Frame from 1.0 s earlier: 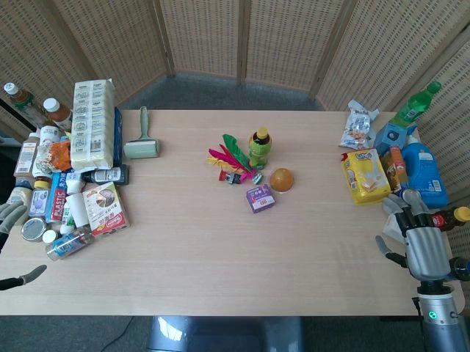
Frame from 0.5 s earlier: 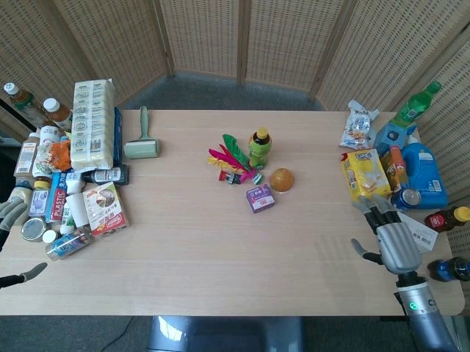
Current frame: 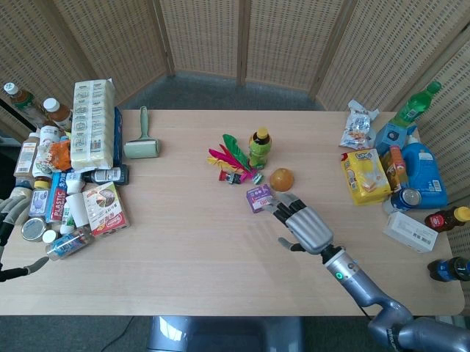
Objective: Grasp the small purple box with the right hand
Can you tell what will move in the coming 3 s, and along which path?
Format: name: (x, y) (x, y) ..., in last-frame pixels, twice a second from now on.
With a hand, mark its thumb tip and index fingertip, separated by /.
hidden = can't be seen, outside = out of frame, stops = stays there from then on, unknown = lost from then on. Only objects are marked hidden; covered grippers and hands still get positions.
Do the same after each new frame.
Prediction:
right robot hand: (279, 239)/(262, 206) (261, 223)/(246, 190) (257, 214)/(245, 184) (260, 215)/(249, 186) (264, 214)/(256, 190) (265, 211)/(257, 186) (262, 210)/(255, 183)

